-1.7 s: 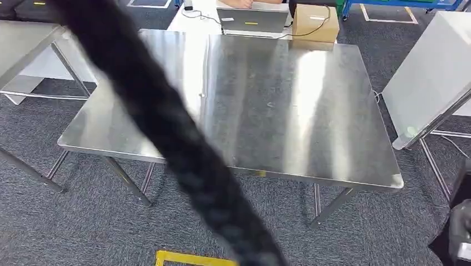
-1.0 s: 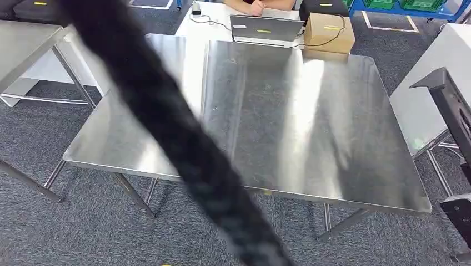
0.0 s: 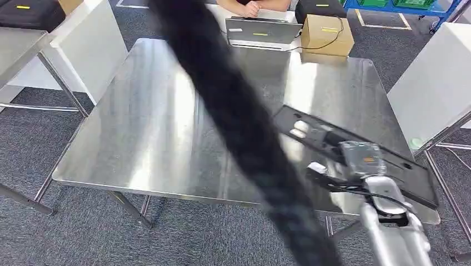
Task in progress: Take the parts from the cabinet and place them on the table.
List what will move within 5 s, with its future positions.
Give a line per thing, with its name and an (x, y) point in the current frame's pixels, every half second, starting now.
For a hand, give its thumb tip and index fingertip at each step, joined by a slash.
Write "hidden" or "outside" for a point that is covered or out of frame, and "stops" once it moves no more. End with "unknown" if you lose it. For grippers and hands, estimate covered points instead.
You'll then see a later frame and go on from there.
black plastic bracket: (355, 156) (307, 147) (270, 139) (275, 135) (276, 134) (276, 134) (276, 134) (265, 128) (273, 120) (261, 109) (263, 96)
five-fingered robot hand: (324, 149)/(335, 135) (285, 148)/(298, 133) (254, 145)/(271, 128) (257, 137)/(279, 110) (270, 117)/(294, 78) outside outside outside outside outside outside

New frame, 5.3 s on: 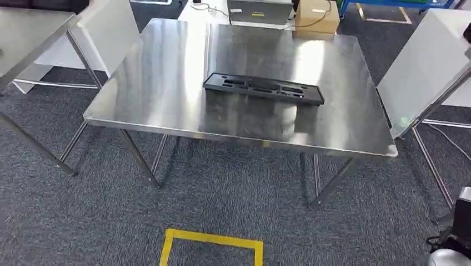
black plastic bracket: (263, 88) (265, 72) (267, 59) (267, 55) (280, 52) (319, 58) (366, 70) (415, 86) (452, 99) (464, 103) hidden

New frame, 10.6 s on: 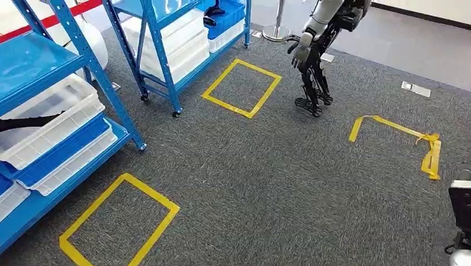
five-fingered robot hand: (464, 172)/(470, 187) (457, 172)/(466, 187) (450, 172)/(461, 187) (446, 170)/(458, 186) (451, 173)/(461, 188) (450, 175)/(461, 190) (456, 184)/(466, 198) (461, 185)/(468, 200) (461, 185)/(469, 200) (459, 185)/(468, 199) (457, 184)/(467, 199)

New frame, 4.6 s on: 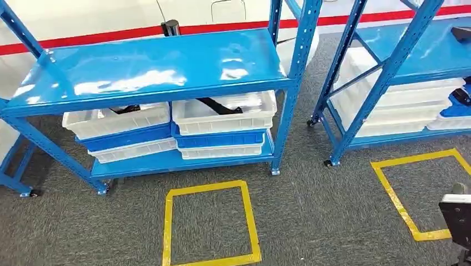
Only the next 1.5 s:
five-fingered robot hand: (458, 184)/(467, 199) (457, 184)/(467, 198) (454, 179)/(464, 194) (451, 174)/(462, 189)

